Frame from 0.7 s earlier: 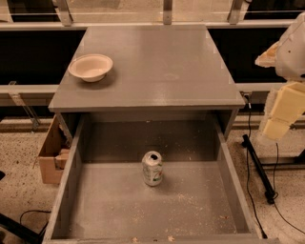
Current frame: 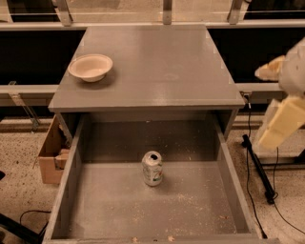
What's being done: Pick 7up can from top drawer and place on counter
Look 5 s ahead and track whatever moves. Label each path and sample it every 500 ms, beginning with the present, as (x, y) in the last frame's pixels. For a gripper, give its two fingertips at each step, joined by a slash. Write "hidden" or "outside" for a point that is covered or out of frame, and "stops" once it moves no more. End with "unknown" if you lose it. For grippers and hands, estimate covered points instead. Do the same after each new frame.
7up can: (152, 169) (152, 169) (152, 169) (152, 169) (152, 169) (152, 169) (150, 170) (146, 170) (153, 157) (169, 131) (172, 96)
robot gripper: (257, 152)/(256, 74) (223, 167)/(231, 100) (189, 182)/(205, 125) (171, 172)/(193, 118) (166, 173)/(187, 119) (152, 185)/(171, 132) (142, 184)/(157, 146) (134, 178)/(146, 155) (142, 162)/(153, 141) (156, 134)/(167, 114) (158, 96)/(170, 80)

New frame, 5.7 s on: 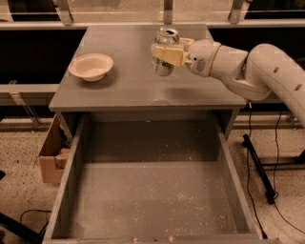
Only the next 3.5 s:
7up can: (165, 52) (160, 57) (154, 63) (153, 63) (152, 63) (154, 65) stops
robot gripper: (152, 49)/(166, 39) (147, 55)/(161, 45) (142, 61)/(155, 51) (141, 61)/(154, 51) (138, 62)/(153, 50) (133, 69)/(161, 45) (133, 69)/(169, 41) (139, 41)/(174, 11)

